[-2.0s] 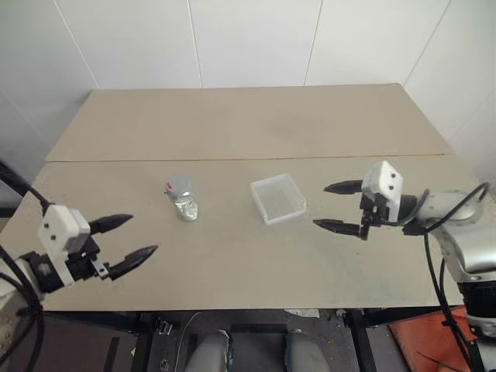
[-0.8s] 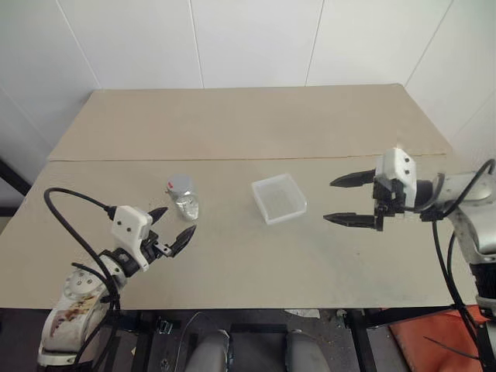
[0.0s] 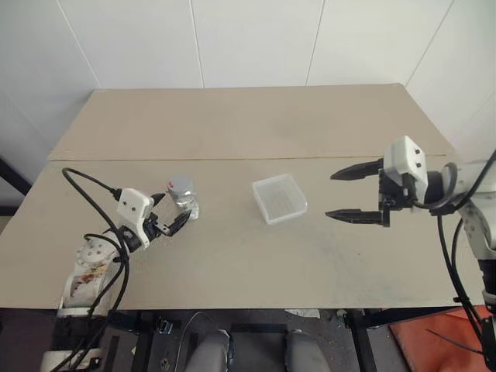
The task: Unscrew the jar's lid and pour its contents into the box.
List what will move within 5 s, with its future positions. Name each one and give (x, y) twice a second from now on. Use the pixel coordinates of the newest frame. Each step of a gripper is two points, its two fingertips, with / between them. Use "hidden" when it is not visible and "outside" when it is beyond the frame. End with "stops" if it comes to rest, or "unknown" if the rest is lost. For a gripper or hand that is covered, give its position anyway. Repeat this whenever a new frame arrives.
silver jar: (184, 201) (184, 201) (184, 201) (185, 199) (184, 188) (212, 184) (225, 181) (227, 187) (230, 194) (221, 191) (213, 185)
gray lid with red mark: (179, 184) (179, 184) (179, 184) (181, 183) (179, 170) (208, 161) (222, 155) (224, 161) (226, 167) (216, 164) (209, 160)
left gripper: (167, 193)/(191, 209) (172, 183)/(196, 199) (177, 182)/(202, 199) (181, 181)/(203, 197) (184, 172)/(204, 188) (221, 168)/(233, 187) (237, 166)/(247, 186) (239, 172)/(248, 193) (243, 179)/(251, 203) (236, 177)/(243, 198) (230, 171)/(234, 189)
right gripper: (329, 177)/(325, 213) (335, 181)/(329, 218) (336, 181)/(331, 219) (339, 181)/(333, 219) (320, 169)/(312, 206) (256, 145)/(243, 180) (227, 135)/(214, 169) (222, 146)/(215, 177) (213, 155)/(220, 186) (217, 149)/(225, 183) (228, 137)/(218, 174)

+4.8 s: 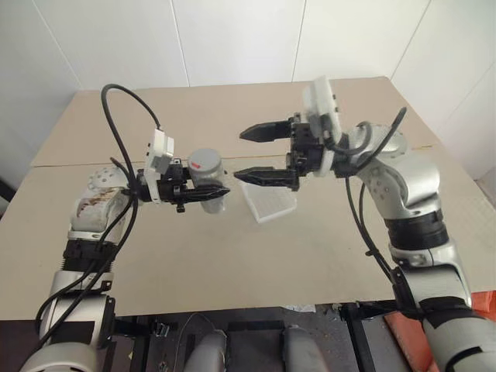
silver jar: (209, 186) (219, 183) (212, 187) (205, 192) (208, 190) (217, 185) (220, 183) (213, 185) (210, 187) (219, 185) (219, 186)
gray lid with red mark: (205, 161) (216, 158) (208, 162) (199, 166) (203, 164) (212, 160) (216, 159) (209, 160) (205, 162) (215, 160) (215, 162)
right gripper: (239, 136)/(233, 174) (213, 139)/(197, 173) (227, 137)/(211, 168) (240, 136)/(225, 162) (235, 137)/(219, 165) (216, 131)/(199, 163) (208, 132)/(191, 166) (224, 133)/(209, 165) (252, 136)/(237, 166) (227, 137)/(215, 172) (211, 143)/(198, 179)

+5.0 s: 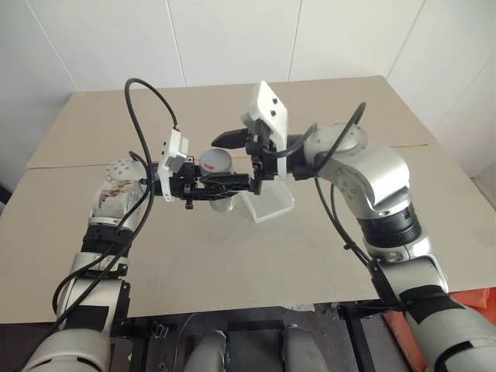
silver jar: (219, 186) (219, 186) (217, 192) (214, 186) (222, 164) (252, 150) (276, 155) (246, 153) (215, 151) (208, 172) (207, 177)
gray lid with red mark: (215, 162) (215, 162) (230, 132) (292, 160) (331, 198) (333, 206) stops
left gripper: (235, 174)/(239, 192) (235, 174)/(239, 192) (233, 182)/(236, 201) (230, 176)/(233, 193) (227, 157)/(240, 170) (258, 146)/(271, 153) (285, 153)/(294, 157) (245, 148)/(263, 153) (206, 143)/(232, 148) (194, 164)/(228, 170) (189, 183)/(220, 197)
right gripper: (211, 143)/(198, 179) (210, 144)/(198, 179) (224, 118)/(213, 143) (288, 149)/(277, 165) (334, 179)/(317, 194) (325, 179)/(309, 195) (314, 174)/(300, 191) (312, 170)/(298, 188) (310, 167)/(296, 185) (310, 164)/(295, 182) (310, 170)/(294, 190)

